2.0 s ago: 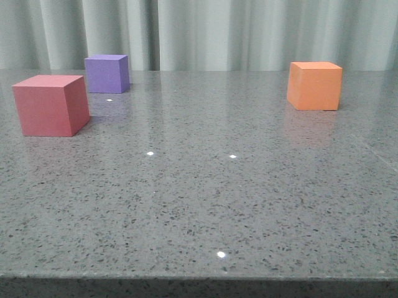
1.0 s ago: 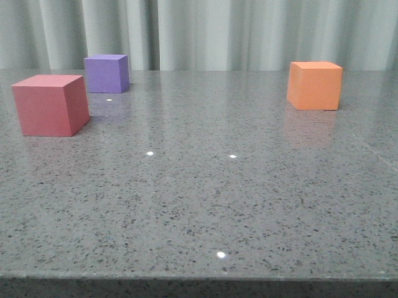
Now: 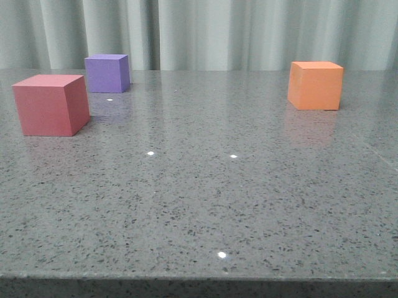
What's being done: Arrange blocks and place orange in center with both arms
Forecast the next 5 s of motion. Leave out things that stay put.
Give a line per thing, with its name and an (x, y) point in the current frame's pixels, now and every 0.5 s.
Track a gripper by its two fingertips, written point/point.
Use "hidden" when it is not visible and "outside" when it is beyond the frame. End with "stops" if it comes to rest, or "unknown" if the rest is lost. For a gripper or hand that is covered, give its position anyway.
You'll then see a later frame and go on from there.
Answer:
orange block: (315, 86) (315, 86) (315, 85) (314, 79) (222, 49) (190, 76) (187, 86) stops
right gripper: outside (350, 19)/(389, 22) (295, 49)/(351, 51) (292, 73)/(341, 68) (201, 41)/(248, 40) (168, 70)/(211, 71) (160, 73)/(215, 79) (180, 21)/(236, 25) outside outside outside

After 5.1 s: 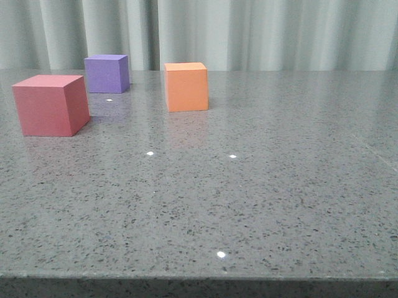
orange block: (187, 86) (187, 86) (187, 86) (187, 86) (187, 86) (187, 86) (187, 86) (187, 86) (187, 86) (187, 86) (163, 60)
left gripper: outside outside outside outside outside outside outside outside (140, 37)/(209, 28) (153, 78)/(216, 73) (132, 52)/(192, 52)

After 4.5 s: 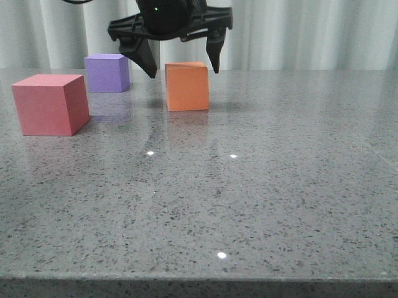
orange block: (187, 86) (163, 60) (140, 34) (120, 28) (107, 51) (93, 74) (88, 84) stops
left gripper: (153, 78)/(216, 73) (132, 52)/(192, 52) (111, 26)/(167, 31) (93, 20)/(146, 28) (80, 45)/(131, 53) (67, 70)/(115, 78) (58, 66)/(110, 72) (53, 44)/(110, 44) outside outside outside

